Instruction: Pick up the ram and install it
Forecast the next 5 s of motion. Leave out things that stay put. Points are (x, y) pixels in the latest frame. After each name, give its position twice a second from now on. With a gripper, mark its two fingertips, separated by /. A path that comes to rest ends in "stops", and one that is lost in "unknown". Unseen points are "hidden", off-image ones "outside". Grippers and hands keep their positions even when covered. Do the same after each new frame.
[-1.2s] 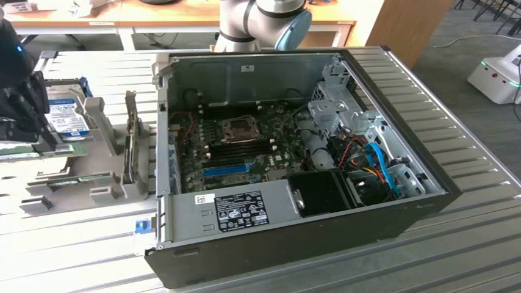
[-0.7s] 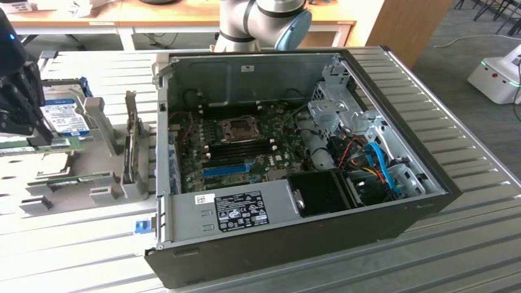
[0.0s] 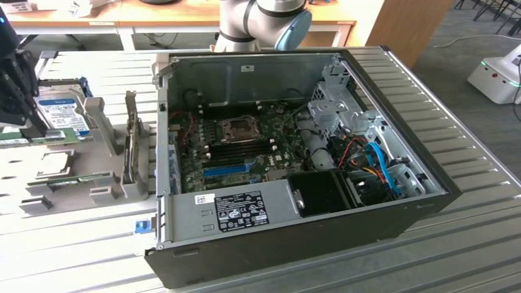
green RAM stick: (24, 138) (19, 132) (15, 128) (13, 125) (11, 122) (10, 120) (12, 120) (19, 119) (27, 119) (34, 118) (42, 117)
black robot gripper: (35, 137)/(37, 133) (31, 131)/(33, 127) (28, 127)/(29, 123) (25, 124)/(27, 120) (23, 121)/(25, 117) (23, 119)/(24, 115) (25, 118)/(26, 114) (32, 117)/(34, 113) (41, 117)/(43, 113) (50, 116)/(51, 112) (58, 115)/(60, 111)

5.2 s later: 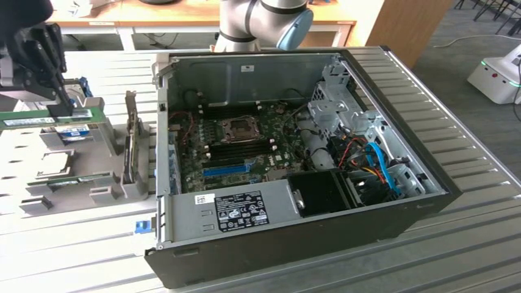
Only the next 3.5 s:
green RAM stick: (46, 117) (52, 117) (60, 116) (68, 116) (77, 115) (87, 114) (97, 114) (107, 113)
black robot gripper: (62, 115)/(64, 111) (70, 114)/(71, 110) (77, 114)/(79, 110) (86, 113)/(88, 109) (95, 113)/(97, 109) (105, 112)/(106, 108) (115, 111)/(116, 107) (125, 110)/(126, 106)

